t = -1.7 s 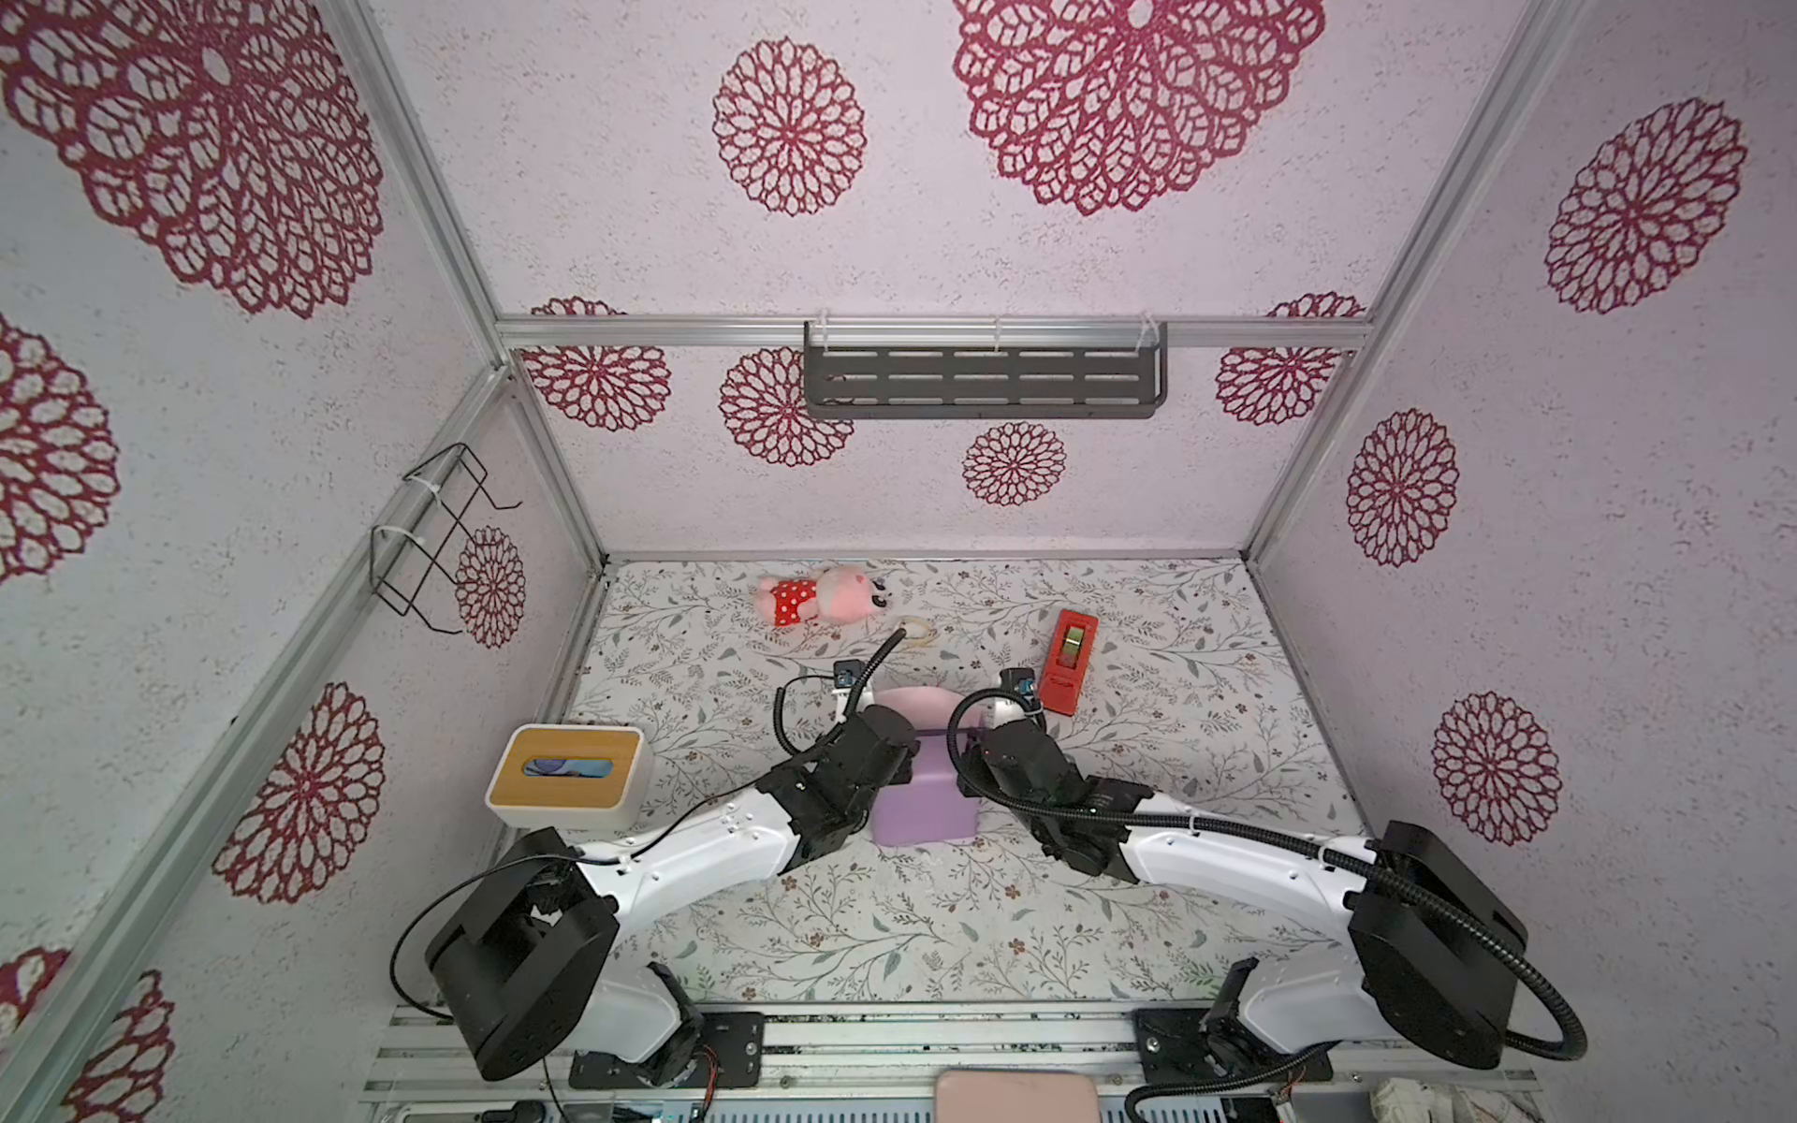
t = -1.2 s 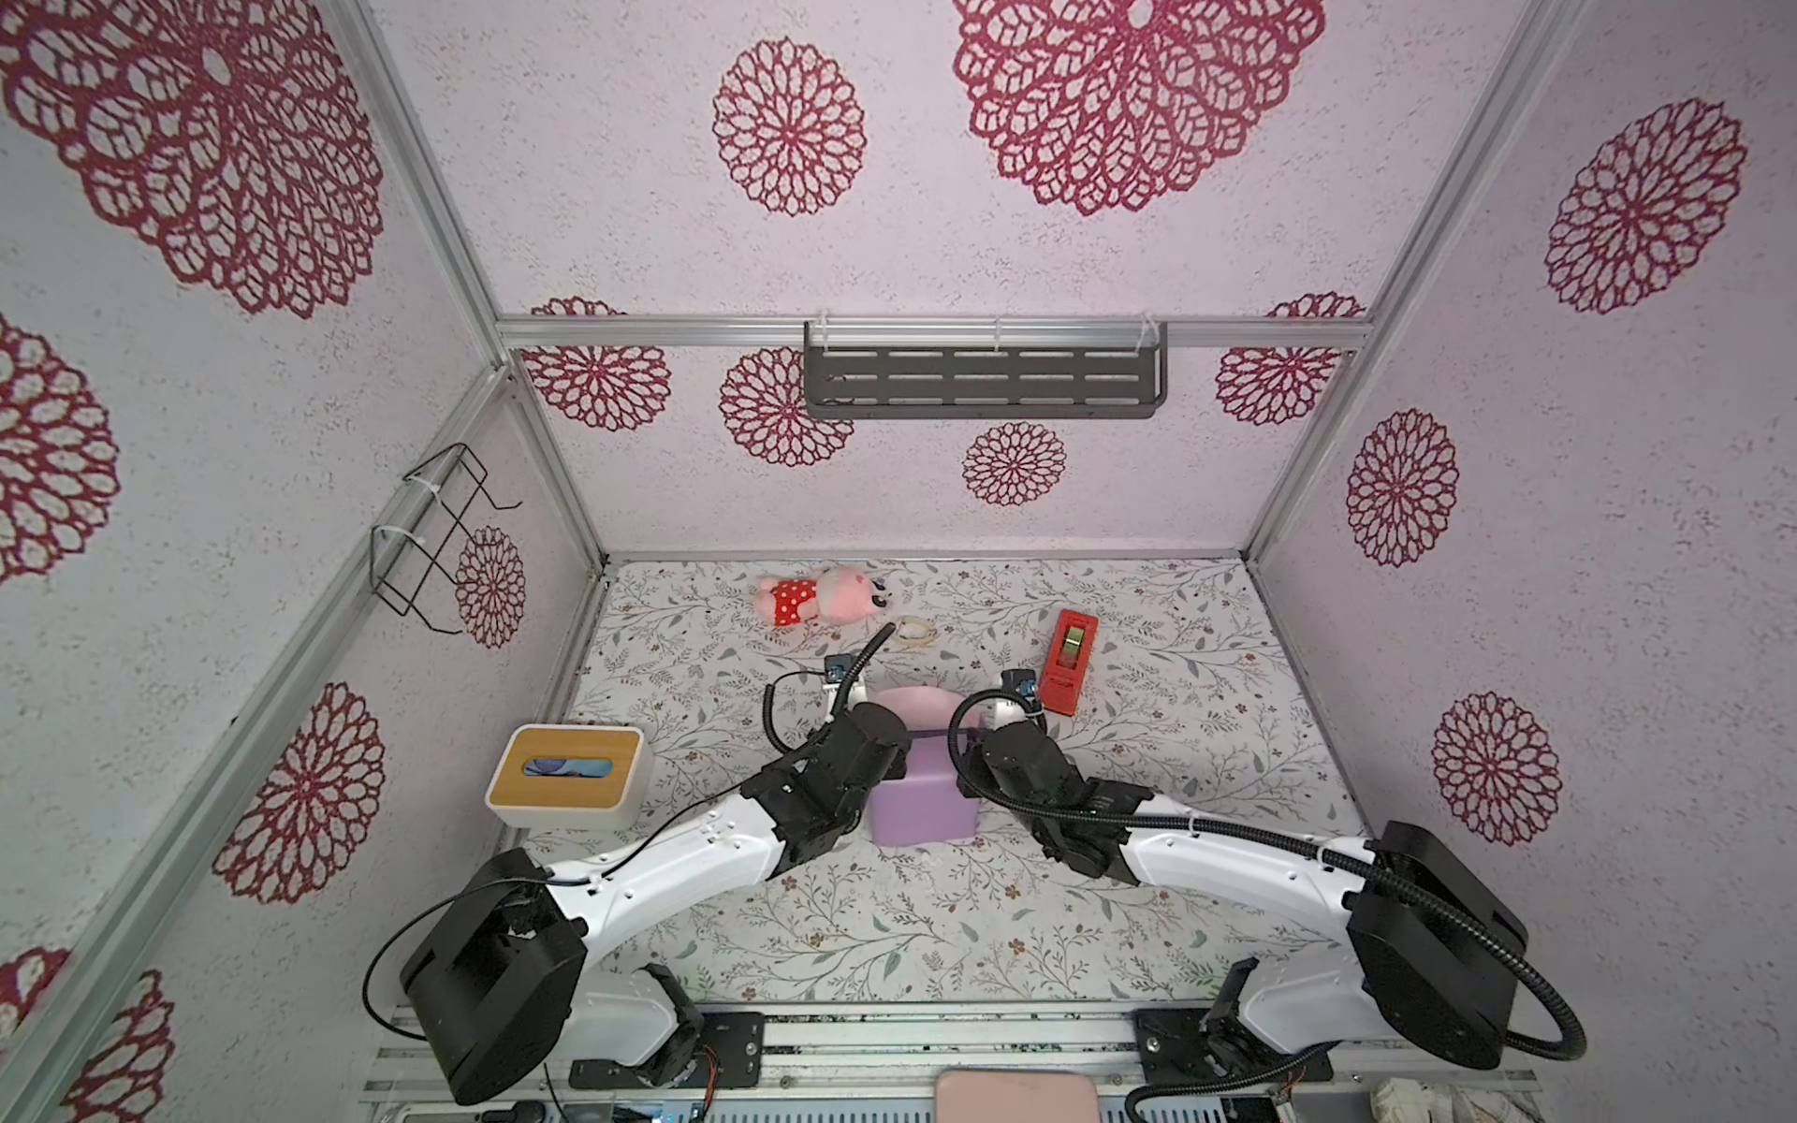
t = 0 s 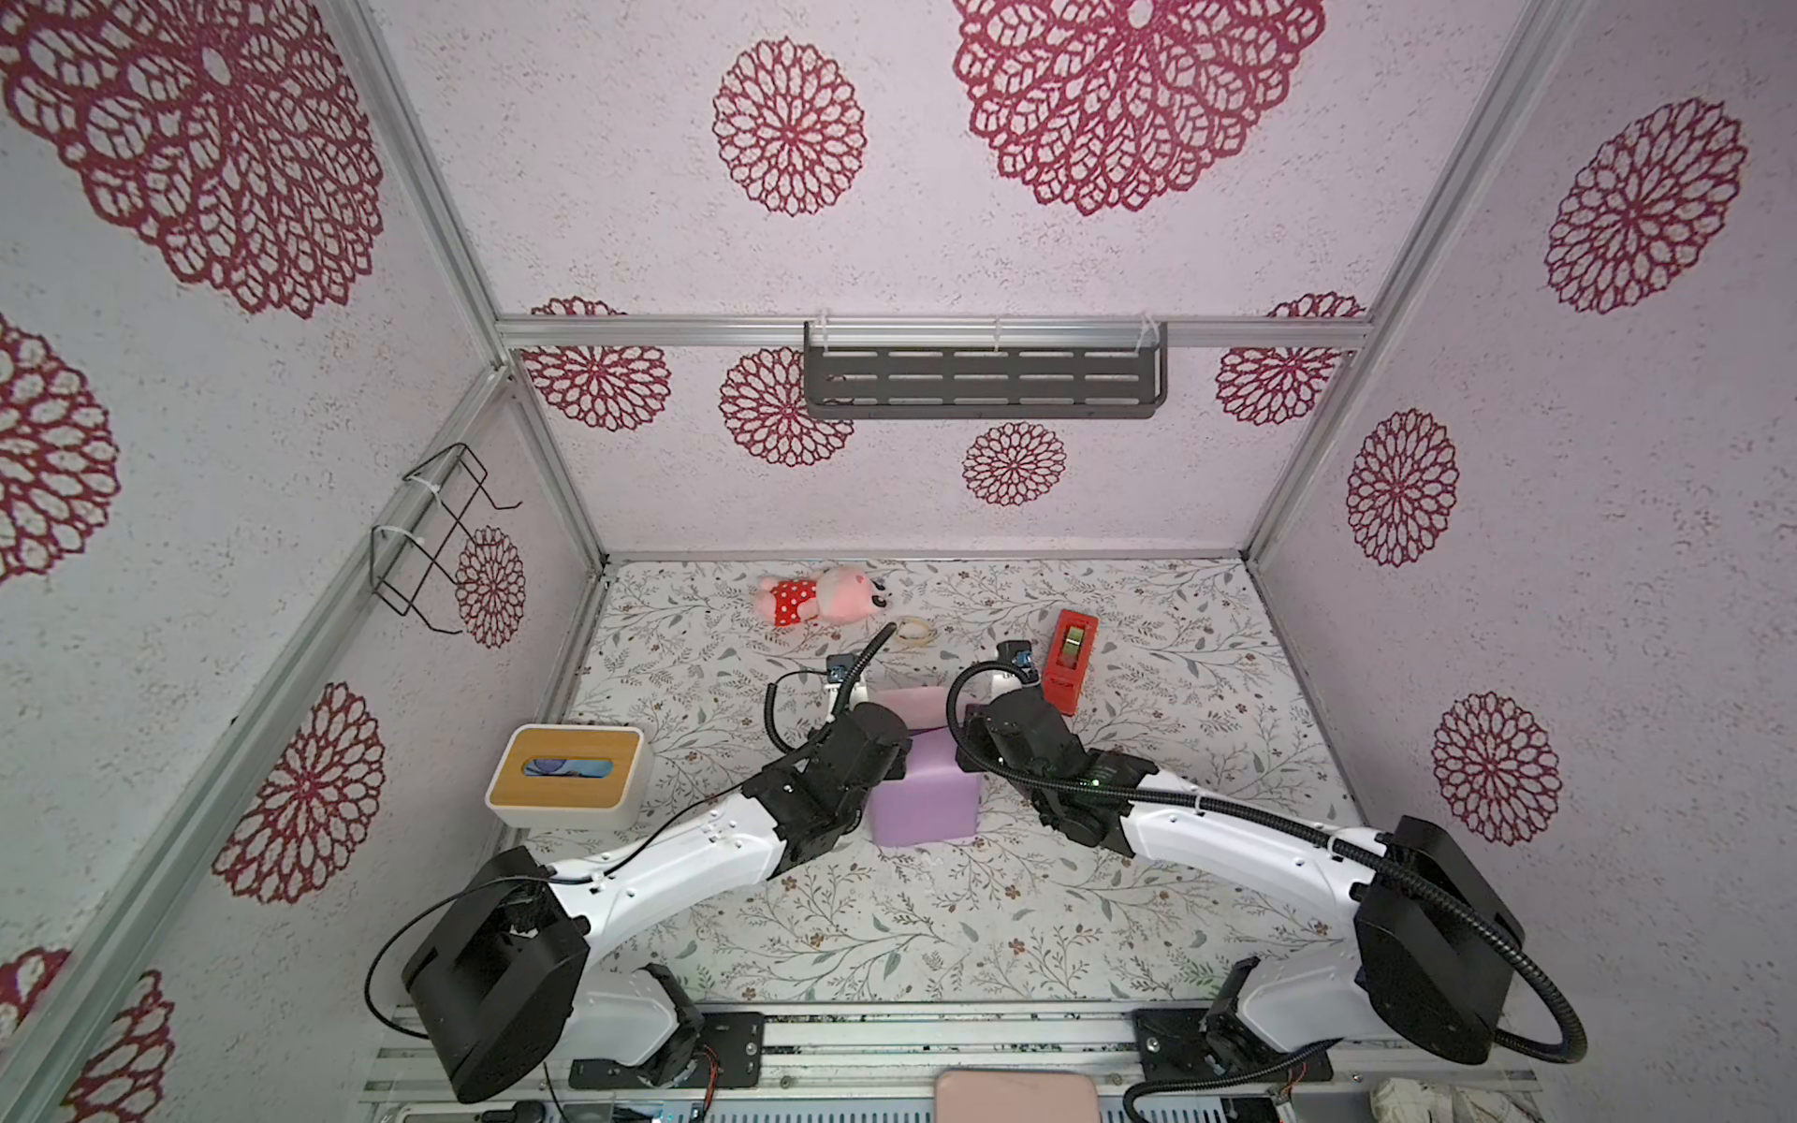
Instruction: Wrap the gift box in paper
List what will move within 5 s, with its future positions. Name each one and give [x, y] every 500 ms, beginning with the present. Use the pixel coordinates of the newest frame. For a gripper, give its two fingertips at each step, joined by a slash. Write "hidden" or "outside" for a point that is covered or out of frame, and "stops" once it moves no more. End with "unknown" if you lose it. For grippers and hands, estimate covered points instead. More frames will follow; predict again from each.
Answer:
robot's left gripper: [872, 716]/[875, 715] [872, 716]/[875, 716] [872, 716]/[875, 716] [855, 729]/[898, 726] [851, 744]/[897, 739] [850, 744]/[896, 739] [850, 744]/[896, 739] [850, 744]/[896, 739] [850, 744]/[896, 739] [850, 744]/[896, 739] [851, 734]/[910, 731]
robot's right gripper: [970, 708]/[974, 708] [959, 710]/[996, 707] [960, 733]/[1002, 728] [967, 738]/[998, 736] [958, 737]/[1000, 733] [1001, 705]/[1040, 706] [978, 721]/[1006, 723] [957, 730]/[984, 731] stops

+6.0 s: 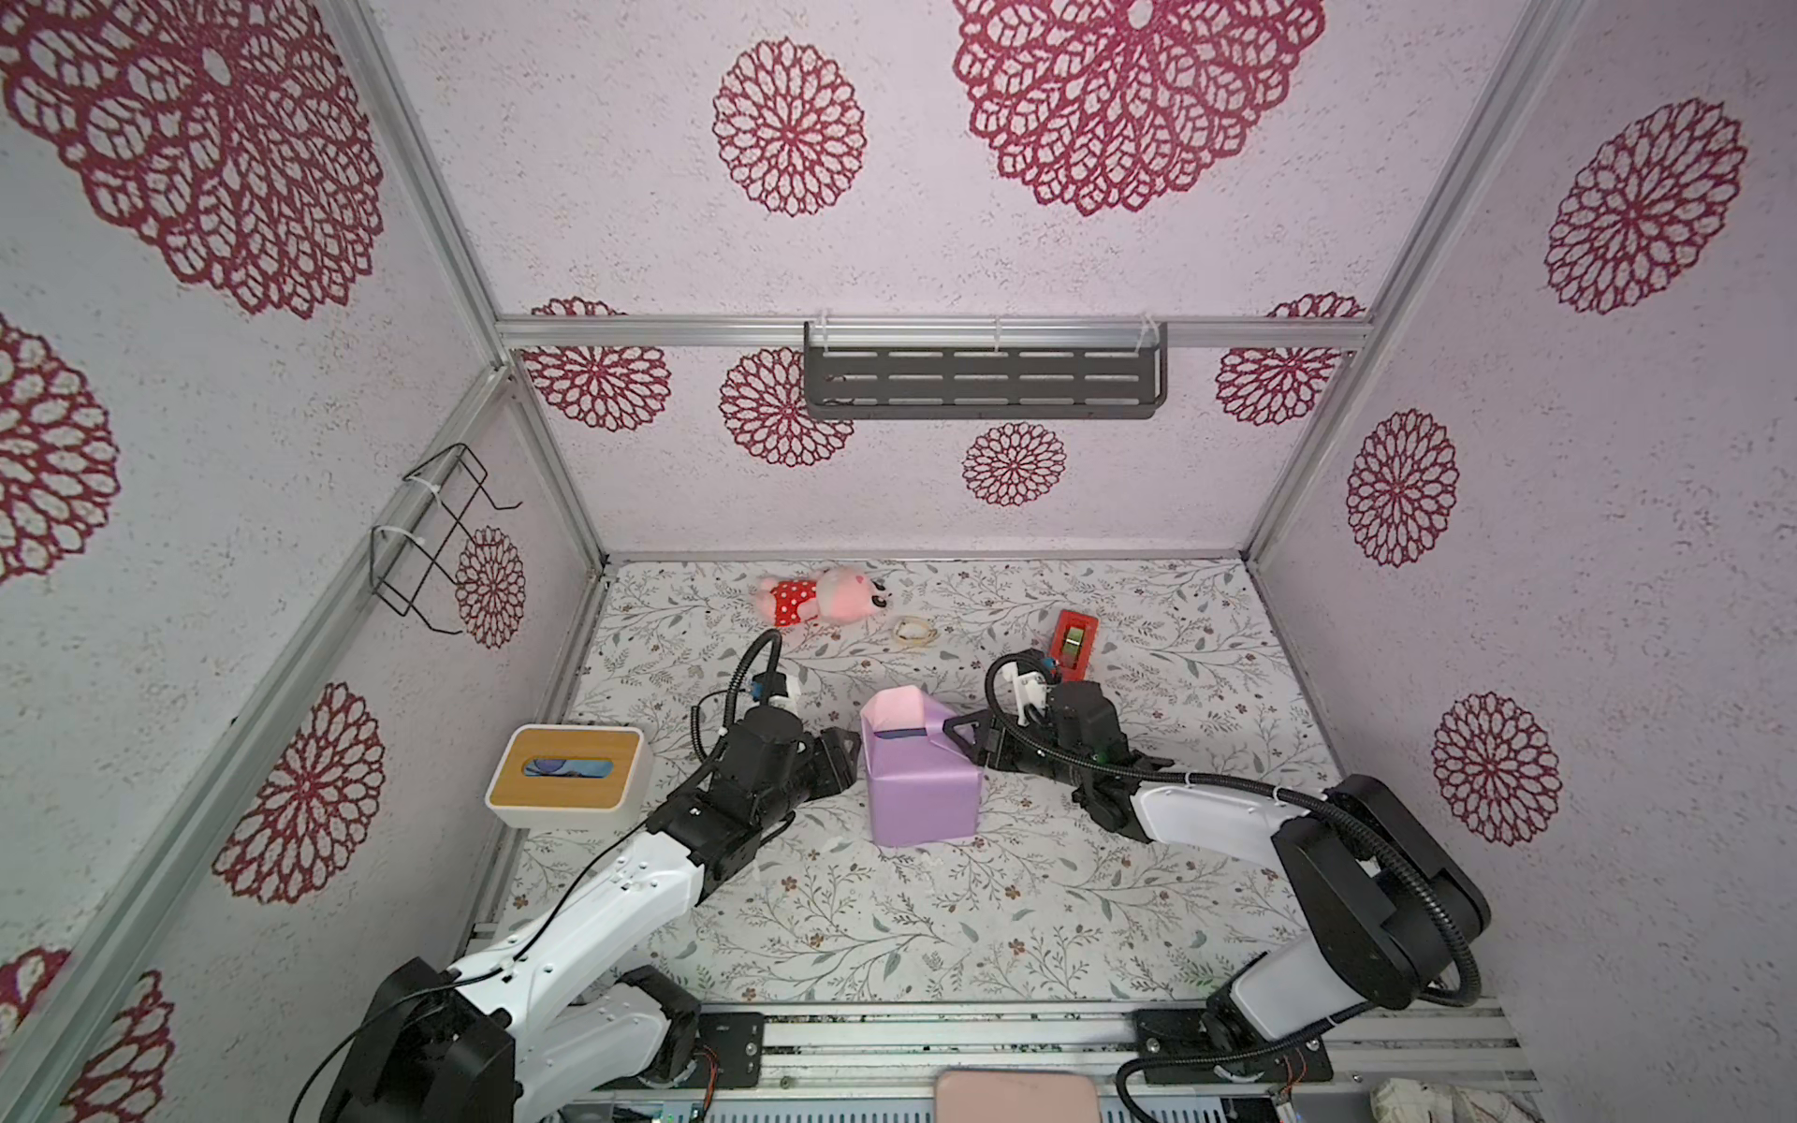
robot's left gripper: [823, 748]/[859, 738] [841, 746]/[879, 737] [848, 742]/[893, 736] [849, 740]/[900, 738] [854, 725]/[905, 727] [853, 717]/[902, 728] [856, 719]/[903, 734] [874, 705]/[910, 730] [898, 712]/[916, 729] [910, 717]/[916, 724] [913, 721]/[914, 722]

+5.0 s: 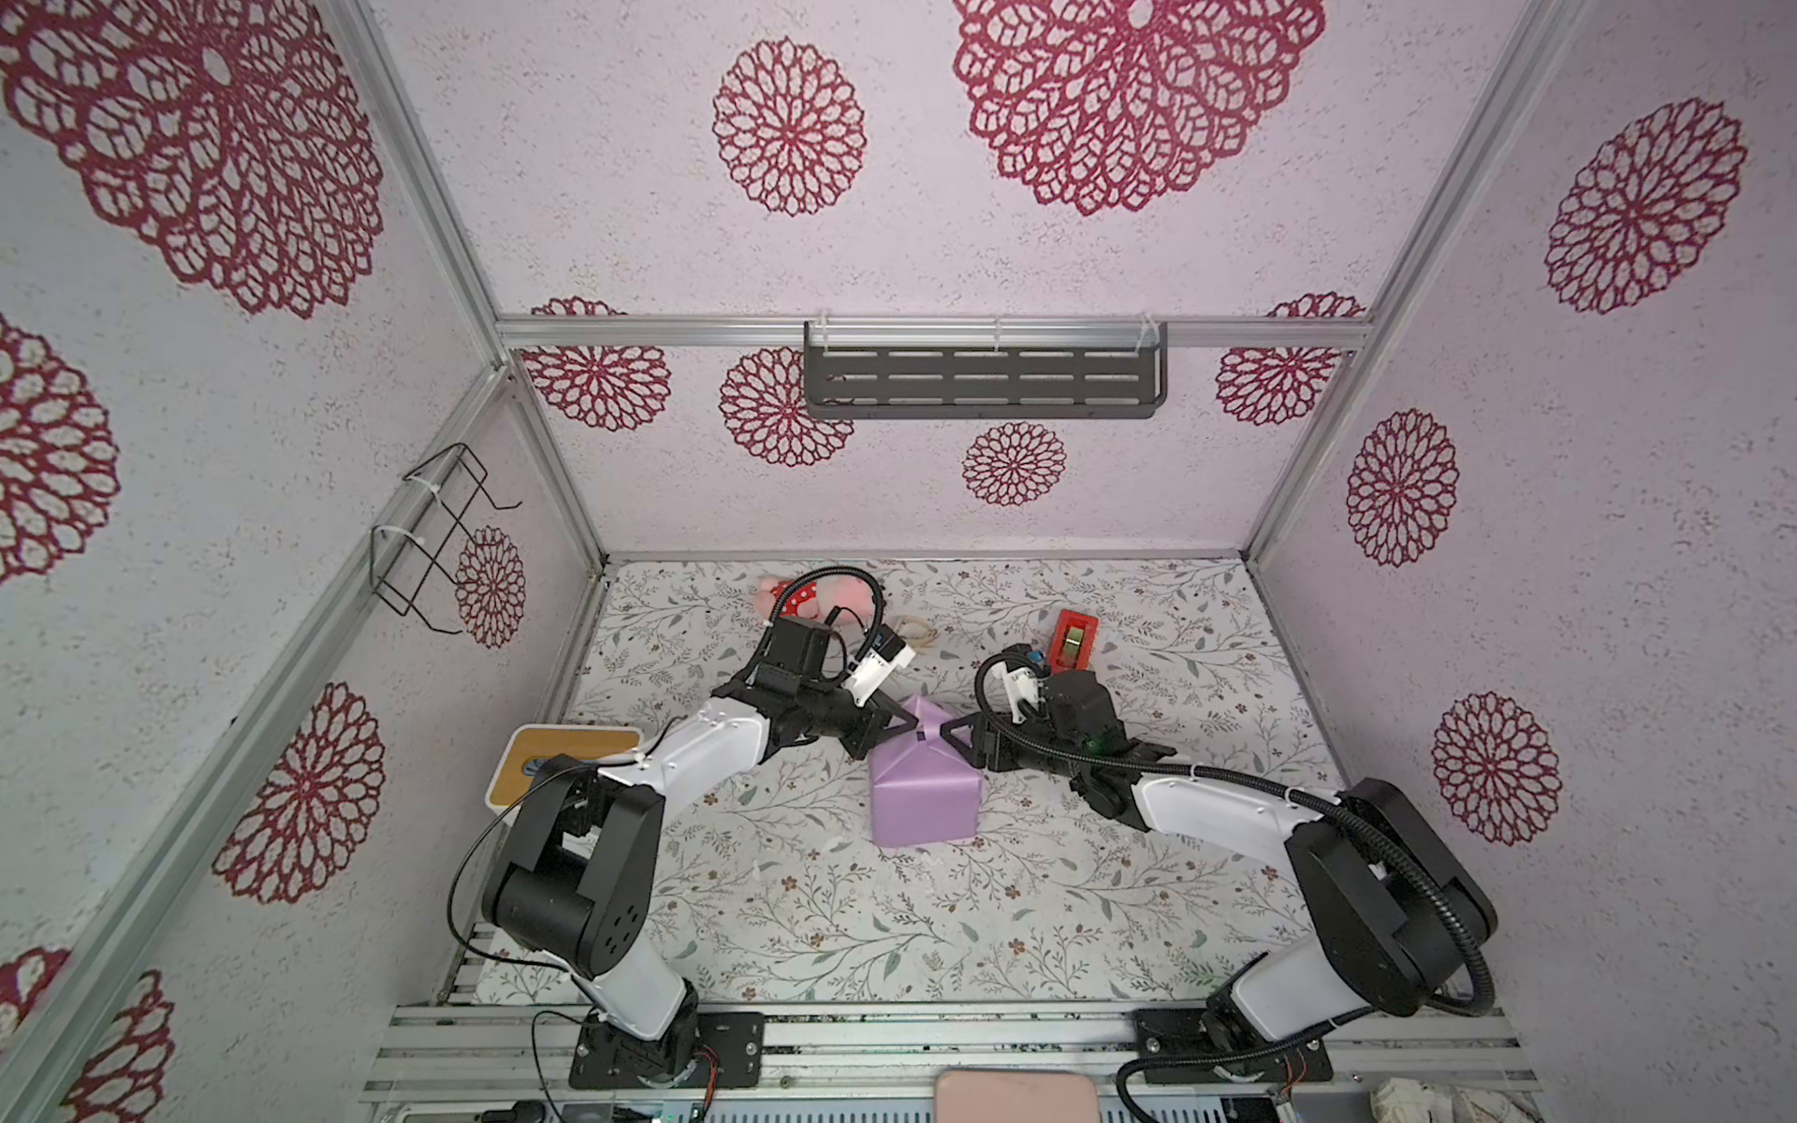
robot's right gripper: [941, 731]/[969, 729] [936, 728]/[967, 711] [928, 723]/[943, 709] [931, 724]/[936, 717] [925, 723]/[938, 709] [948, 730]/[968, 710] [940, 711]/[954, 699] [939, 717]/[953, 705] [941, 716]/[960, 702] [951, 725]/[977, 716] [945, 734]/[970, 730]

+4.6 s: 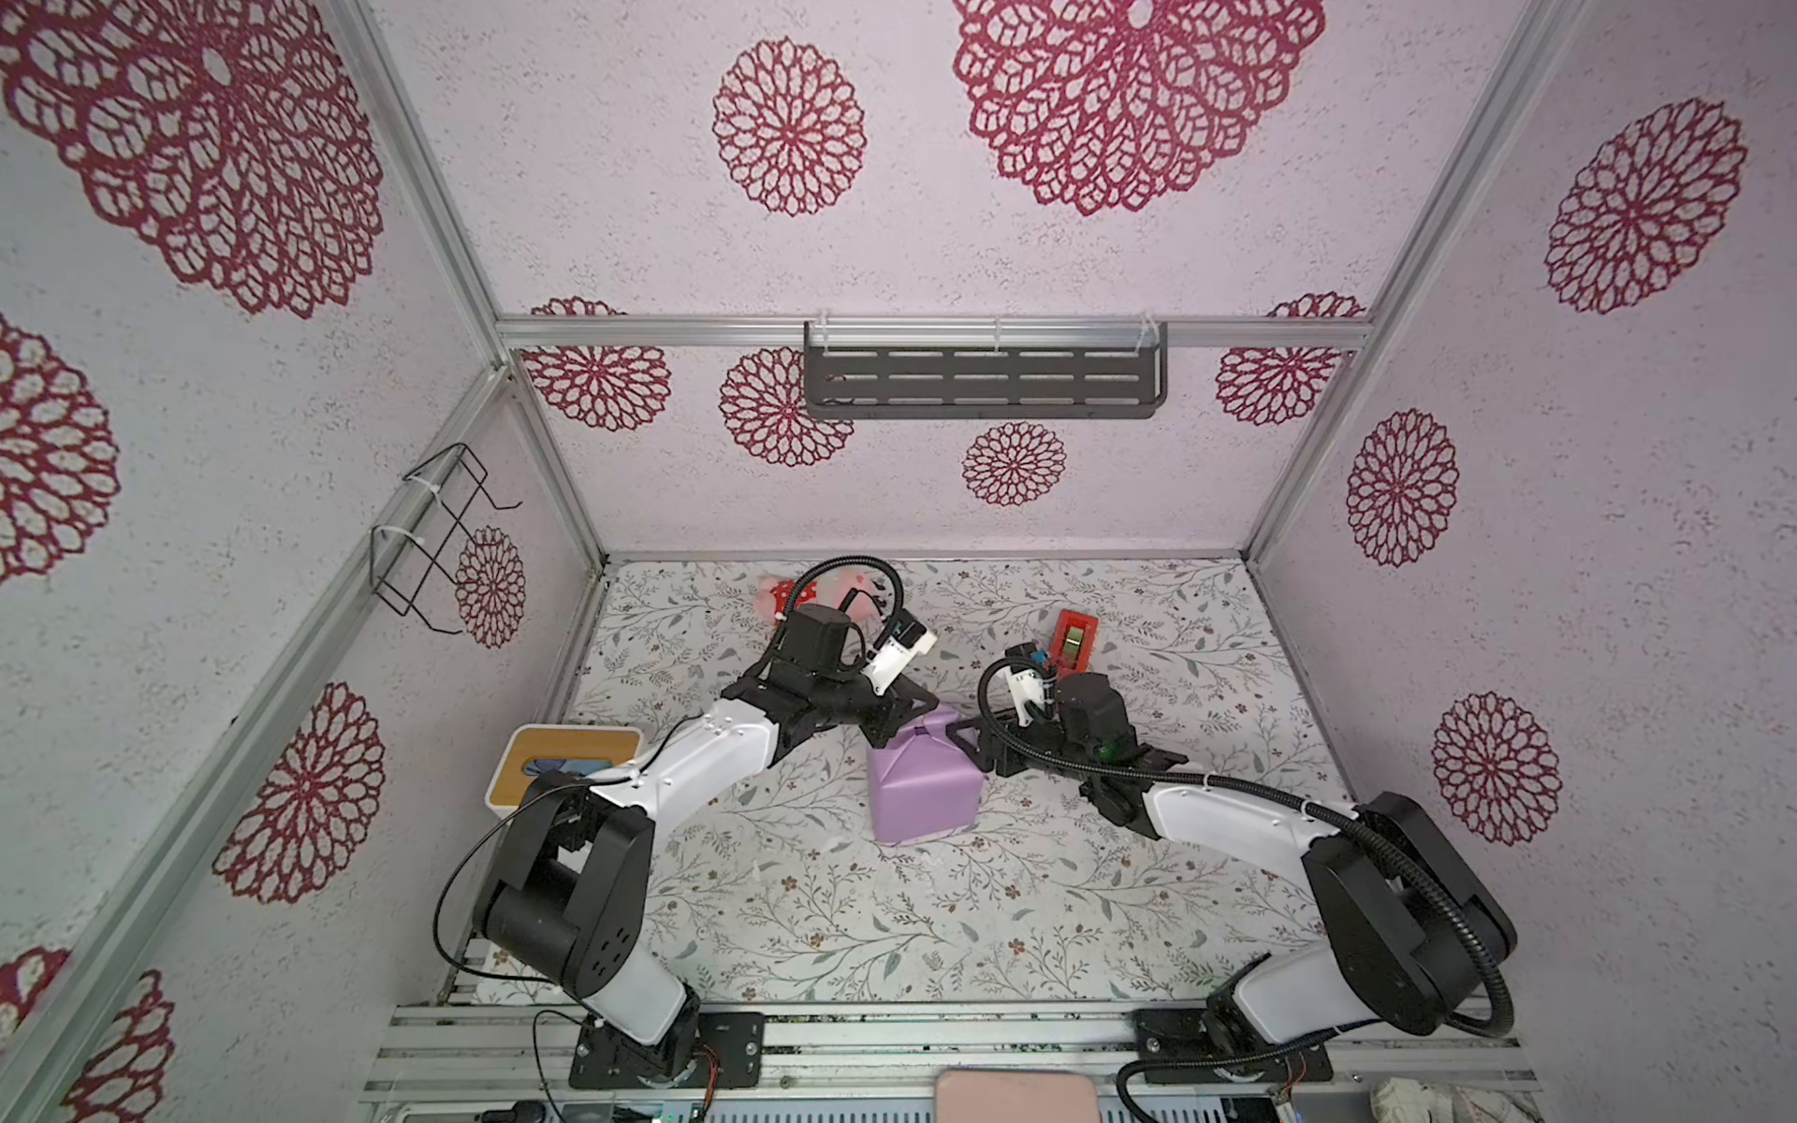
robot's left gripper: [935, 702]/[937, 704] [937, 722]/[939, 725] [938, 737]/[940, 740] [938, 745]/[946, 754] [934, 749]/[950, 768] [932, 750]/[954, 776] [931, 755]/[957, 787] [911, 728]/[947, 757] [857, 757]/[917, 754] stops
robot's right gripper: [947, 730]/[974, 722] [945, 735]/[970, 730] [946, 737]/[973, 733] [953, 736]/[981, 733] [951, 723]/[985, 721] [937, 718]/[973, 721] [942, 733]/[975, 736] [943, 735]/[976, 738] [942, 735]/[975, 738] [937, 738]/[979, 741] [921, 762]/[971, 767]

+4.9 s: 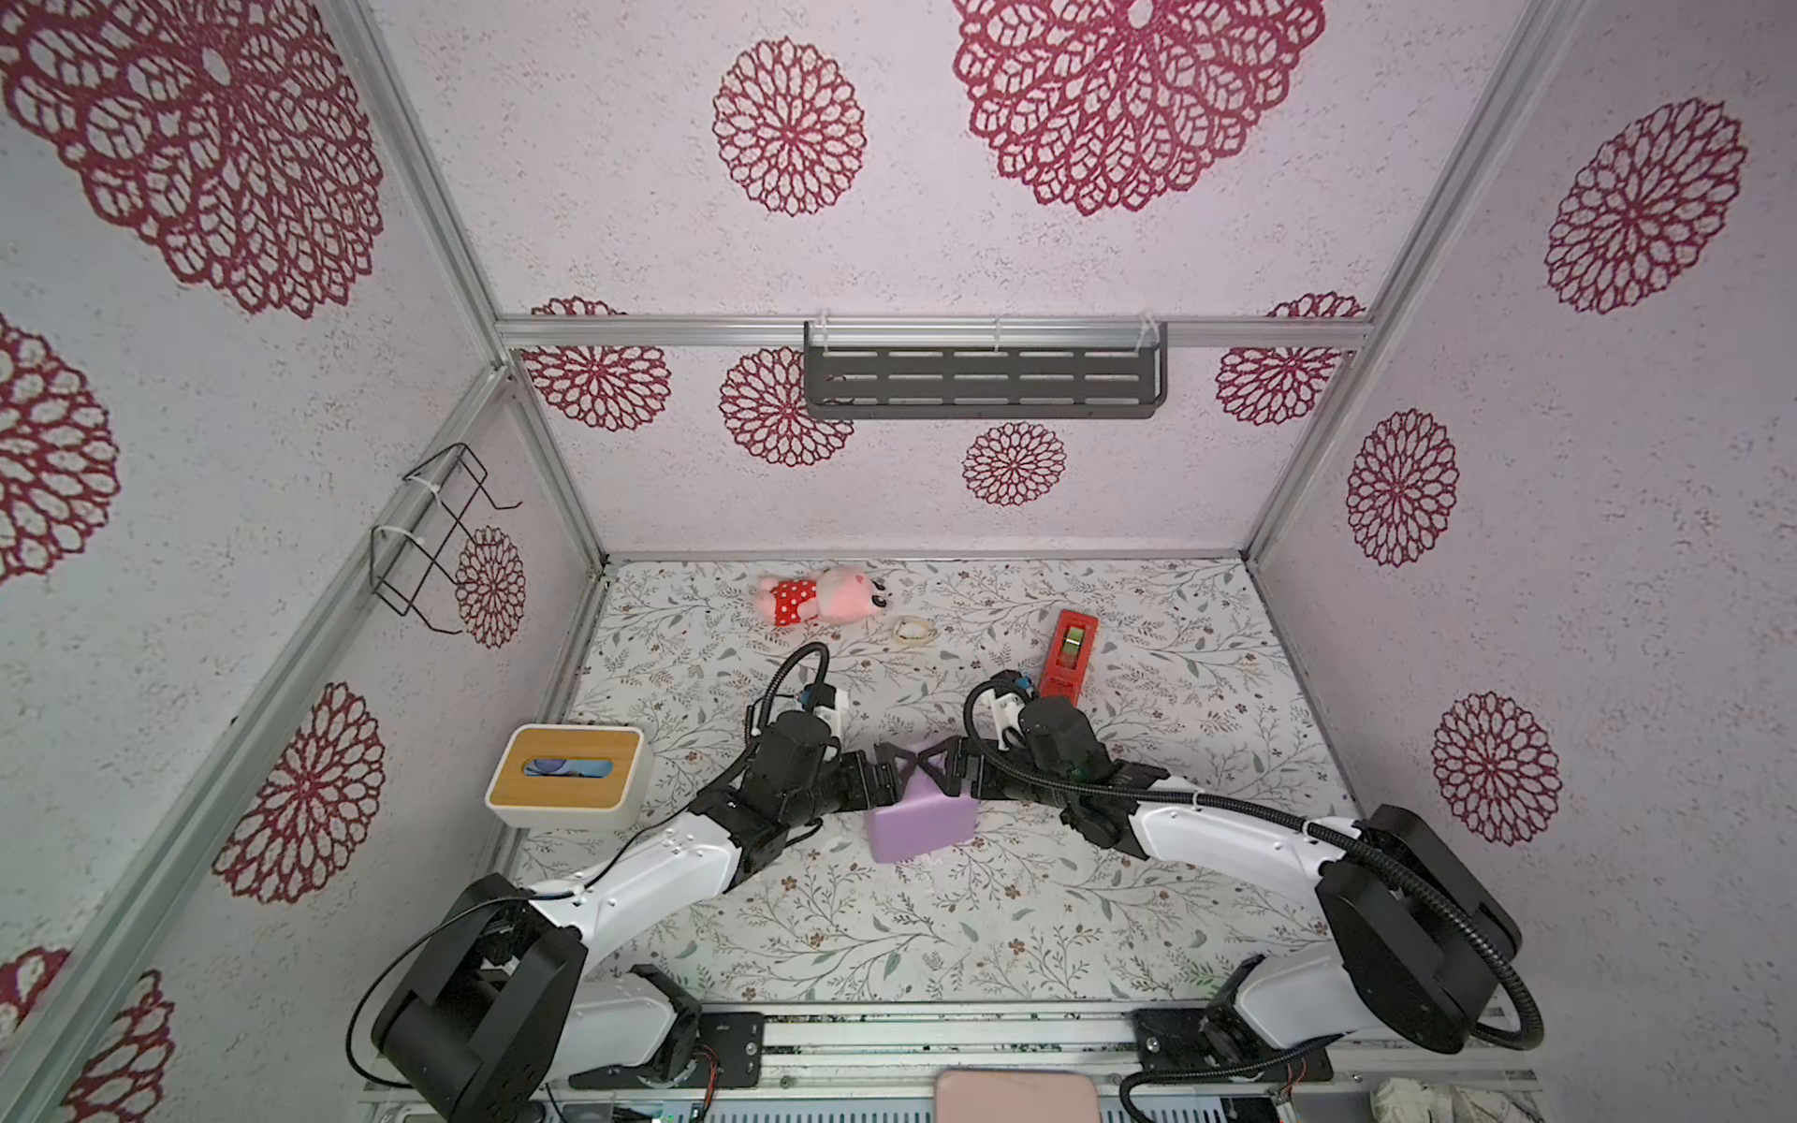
robot's right gripper: [920, 759]/[970, 762] [925, 768]/[970, 774] [924, 768]/[971, 776] [924, 773]/[968, 789] [923, 779]/[966, 795] [941, 782]/[988, 793] [1023, 696]/[1070, 716] [1067, 649]/[1098, 673] [1061, 653]/[1080, 672] [1061, 656]/[1069, 668] [1061, 657]/[1065, 665]

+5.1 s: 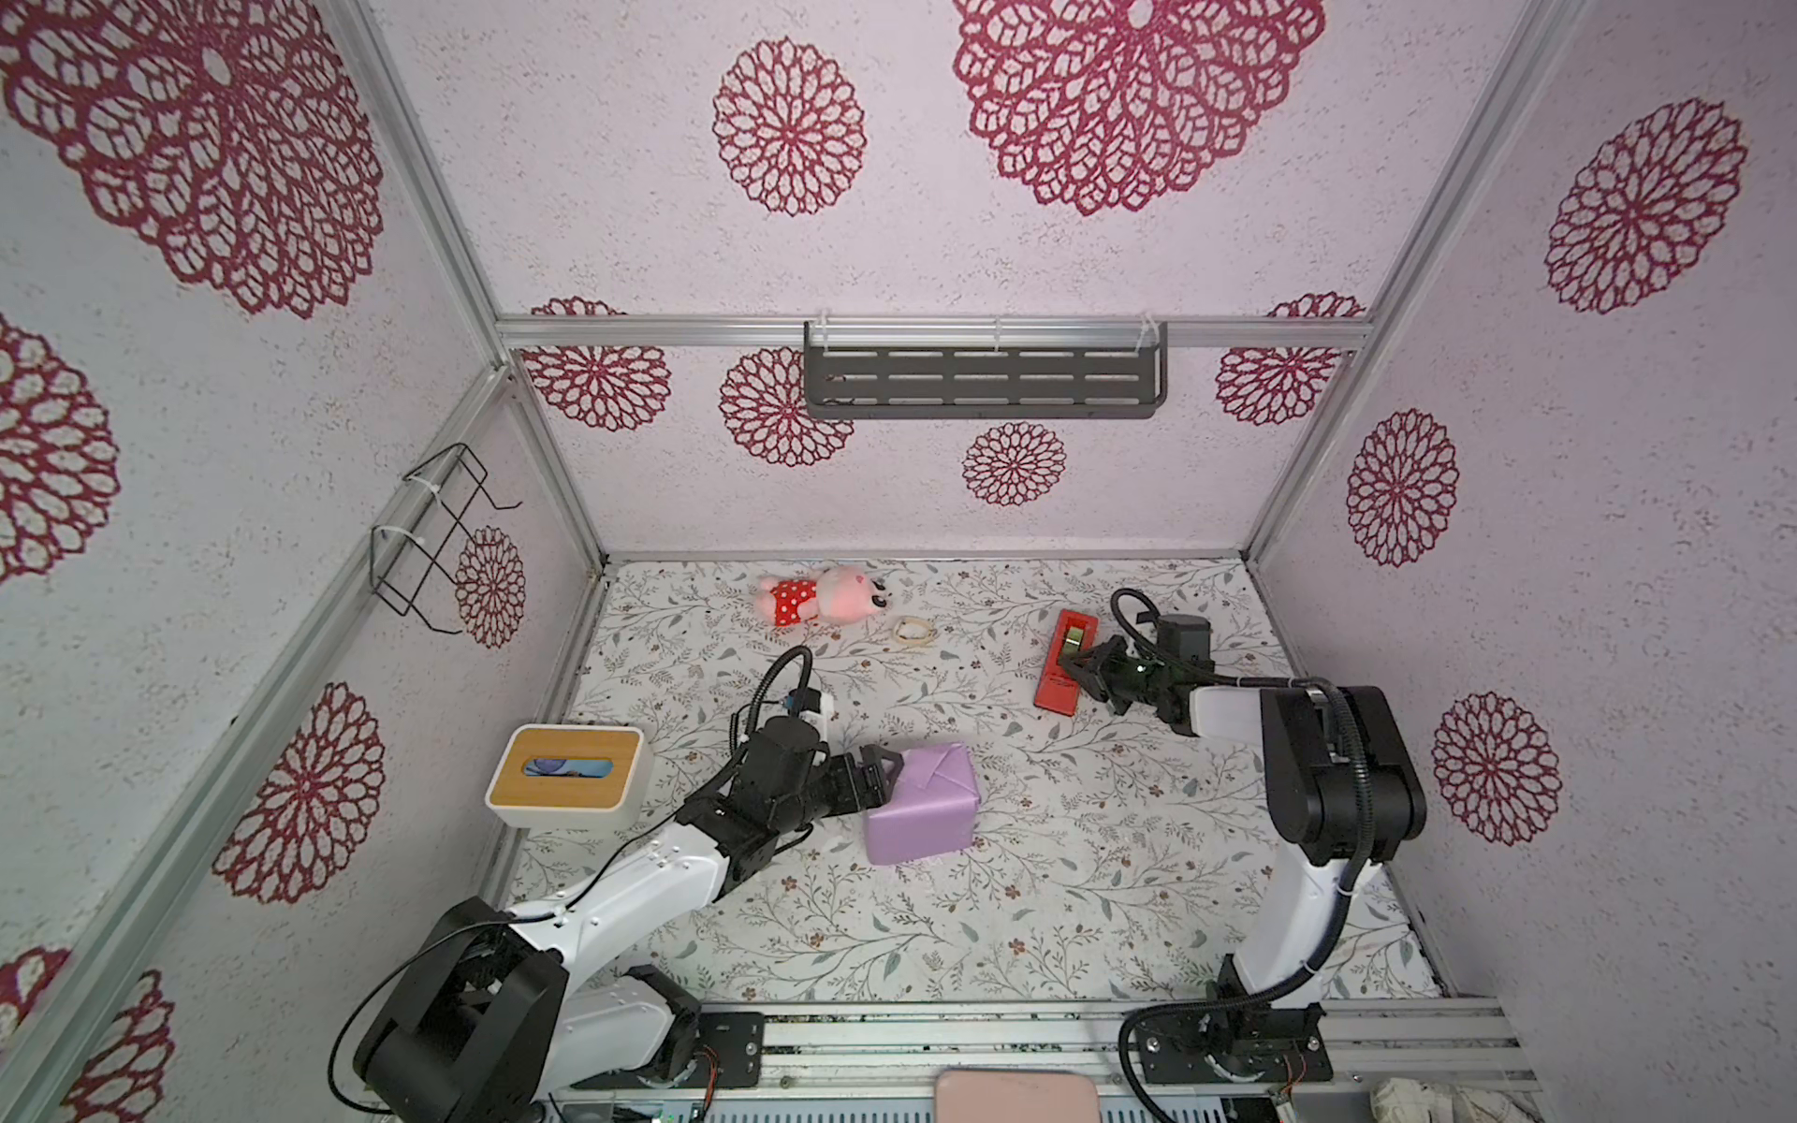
robot's right gripper: [1062, 658]/[1065, 664] [1060, 654]/[1061, 656] [1057, 651]/[1057, 653] [1051, 684]/[1051, 687] [1055, 704]/[1056, 706] [1065, 703]/[1067, 704] [1070, 712]/[1072, 713] [940, 766]/[942, 765] [919, 772]/[921, 772] stops

